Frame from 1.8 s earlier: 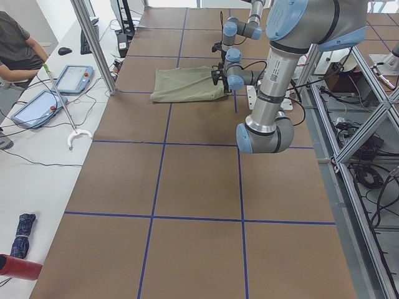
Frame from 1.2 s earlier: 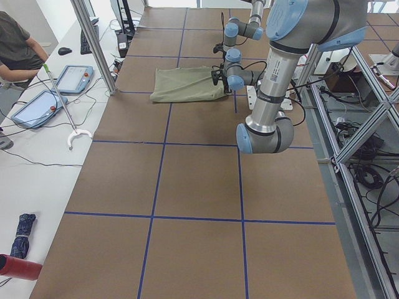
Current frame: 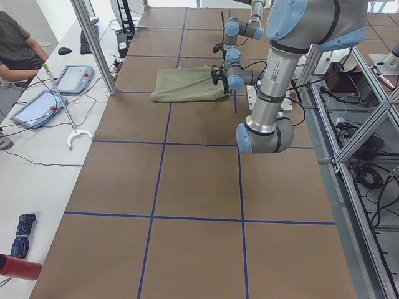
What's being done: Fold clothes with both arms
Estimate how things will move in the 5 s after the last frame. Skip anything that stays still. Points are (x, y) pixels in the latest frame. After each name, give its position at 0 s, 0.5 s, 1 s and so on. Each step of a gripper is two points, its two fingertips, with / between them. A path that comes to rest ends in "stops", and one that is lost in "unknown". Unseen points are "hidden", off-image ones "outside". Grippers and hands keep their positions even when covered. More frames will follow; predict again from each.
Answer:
olive green garment: (190, 84) (190, 84) (197, 85) (204, 87) (204, 88) (201, 89) (198, 90) (195, 90) (193, 88) stops
robot's left gripper: (225, 93)/(225, 92) (226, 92)/(226, 92) (232, 88)/(232, 88) (243, 85)/(243, 85) (241, 81)/(241, 81) (216, 83)/(216, 83) (201, 87)/(201, 87) (181, 87)/(181, 87) (167, 95)/(165, 86) (170, 99)/(169, 87) (170, 107)/(171, 94)
robot's right gripper: (226, 75)/(227, 75) (226, 73)/(226, 73) (232, 72)/(232, 72) (240, 68)/(241, 68) (231, 67)/(232, 66) (211, 67)/(212, 66) (202, 71)/(202, 70) (190, 71)/(190, 70) (176, 65)/(184, 61) (175, 61)/(183, 56) (187, 72)/(191, 66)

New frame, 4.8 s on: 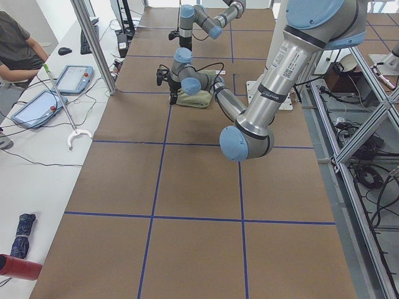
olive green garment: (193, 88) (191, 87) (189, 86) (186, 85) stops
robot's left gripper: (171, 104)/(172, 91) (170, 109)/(171, 96) (171, 109)/(171, 96) (173, 105)/(173, 92) (173, 105)/(174, 92) (172, 106)/(173, 92) (170, 126)/(174, 112) (163, 166)/(173, 151) (162, 200)/(173, 182) (165, 218)/(175, 198) (173, 216)/(181, 195)
robot's right gripper: (182, 66)/(188, 61) (194, 80)/(195, 72) (190, 88)/(190, 79) (178, 82)/(178, 73) (169, 73)/(169, 64) (163, 61)/(163, 53) (165, 38)/(164, 31) (177, 16)/(175, 11) (187, 8)/(184, 3) (191, 8)/(190, 3) (194, 9)/(194, 4)

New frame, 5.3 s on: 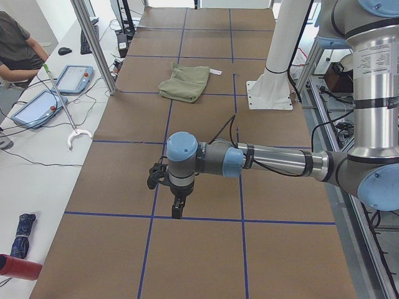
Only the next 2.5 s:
robot's left gripper: (179, 216)/(185, 195) (185, 221)/(190, 199) stops

